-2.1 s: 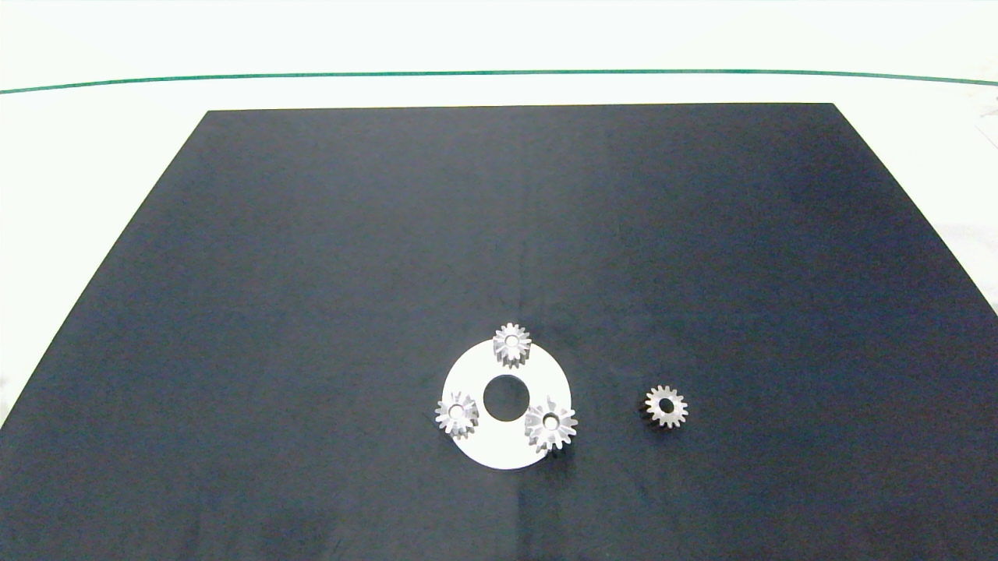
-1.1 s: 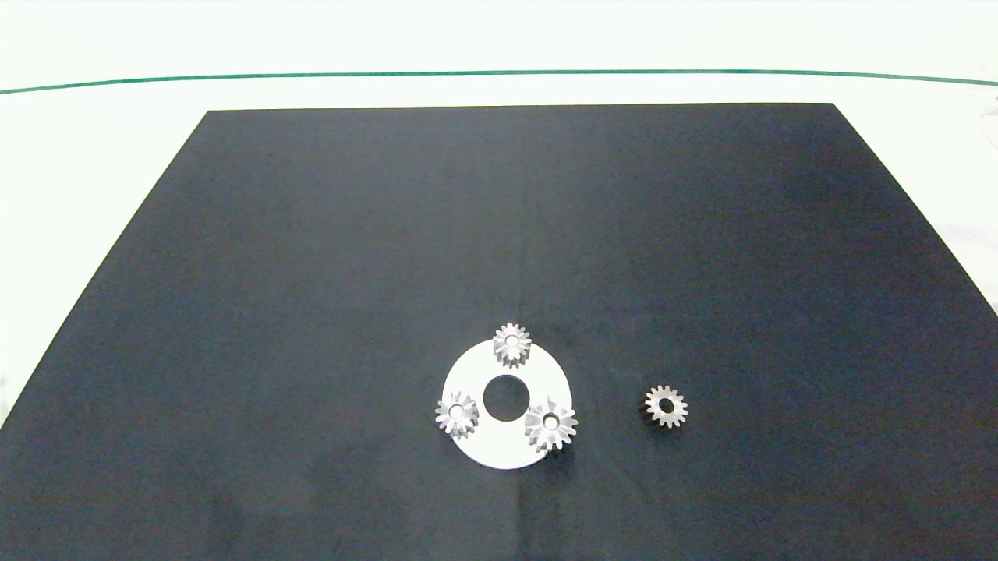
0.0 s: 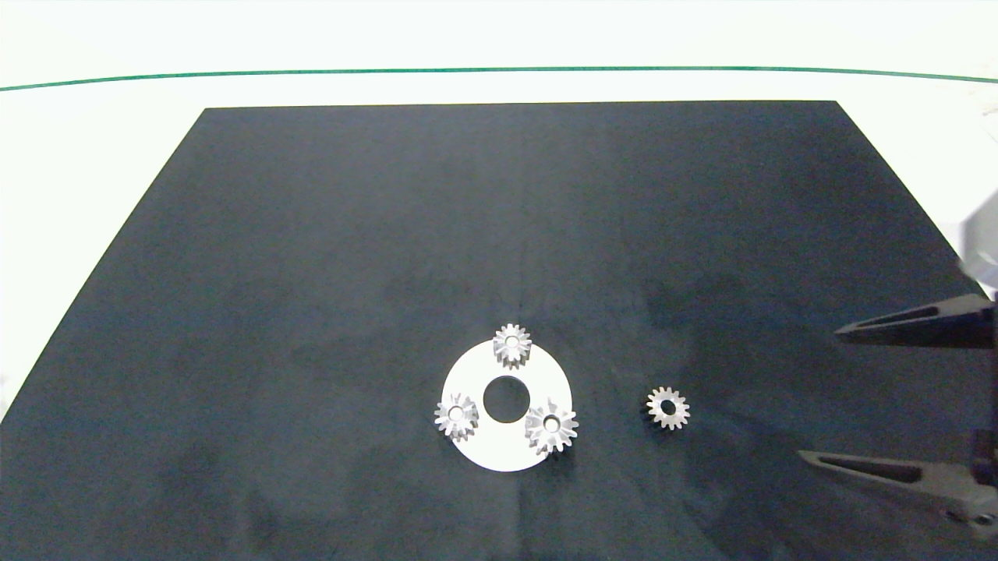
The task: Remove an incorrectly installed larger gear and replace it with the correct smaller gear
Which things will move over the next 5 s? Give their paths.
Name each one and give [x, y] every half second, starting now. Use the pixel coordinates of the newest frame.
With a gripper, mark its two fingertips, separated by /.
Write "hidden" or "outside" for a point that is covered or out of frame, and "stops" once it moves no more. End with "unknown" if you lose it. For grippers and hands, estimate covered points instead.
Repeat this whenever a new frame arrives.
robot's right gripper: [800, 445]/[837, 329] [590, 454]/[637, 345] [562, 477]/[603, 372] [542, 475]/[584, 378] [531, 467]/[568, 385] [530, 454]/[562, 388] [532, 446]/[555, 395] [535, 441]/[553, 402] [539, 436]/[556, 400] [540, 425]/[558, 387] [581, 464]/[596, 420]

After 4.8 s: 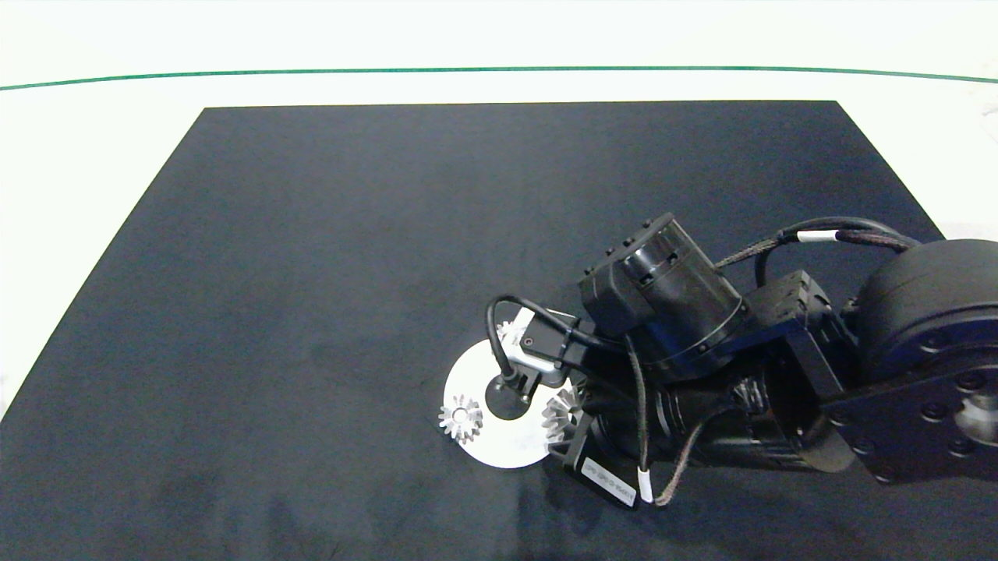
large silver gear: [569, 419] hidden hidden [649, 531] stops
robot's right gripper: [555, 436]/[572, 395] [619, 517]/[631, 469] [630, 544]/[641, 496] outside/[652, 469] [635, 514]/[675, 408] [653, 440]/[702, 355] [628, 426]/[676, 352] [632, 430]/[674, 365] [642, 429]/[677, 377] [643, 429]/[669, 389] [641, 415]/[661, 386]

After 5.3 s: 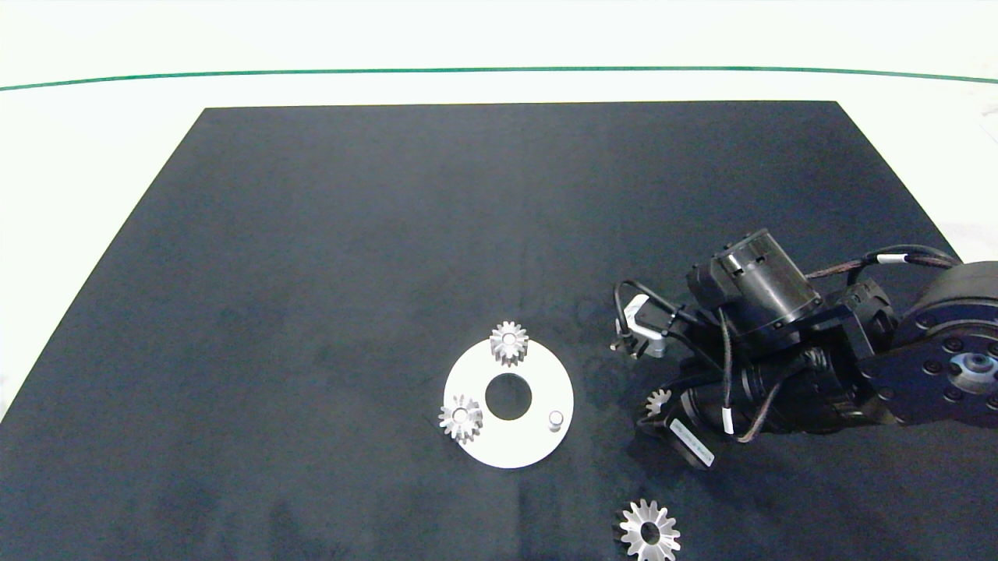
small silver gear: [664, 408] [668, 415] [649, 412] [613, 405] [581, 405] [569, 411] [566, 411] hidden hidden hidden [557, 419]
robot's right gripper: [644, 415]/[660, 392] [653, 420]/[664, 402] [632, 420]/[644, 399] [610, 402]/[622, 377] [561, 411]/[572, 386] [550, 415]/[562, 392] [544, 416]/[556, 393] [544, 413]/[556, 391] [538, 412]/[549, 390] [536, 416]/[548, 394] [539, 421]/[551, 398]

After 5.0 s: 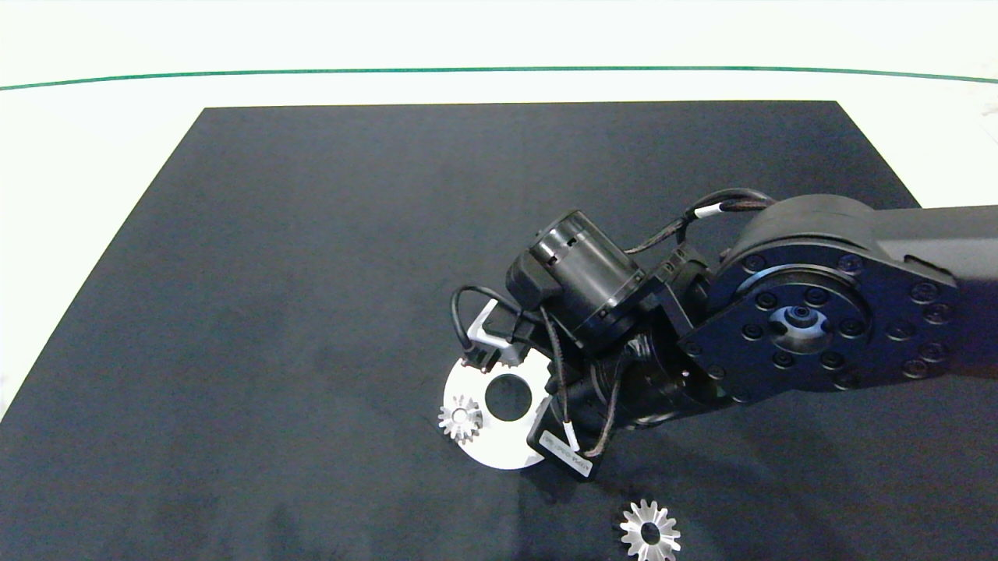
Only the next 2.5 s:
robot's right gripper: [539, 421]/[551, 398] [541, 423]/[553, 401] [537, 421]/[549, 399] [519, 456]/[565, 369] [544, 431]/[596, 342] [706, 336]/[806, 267]

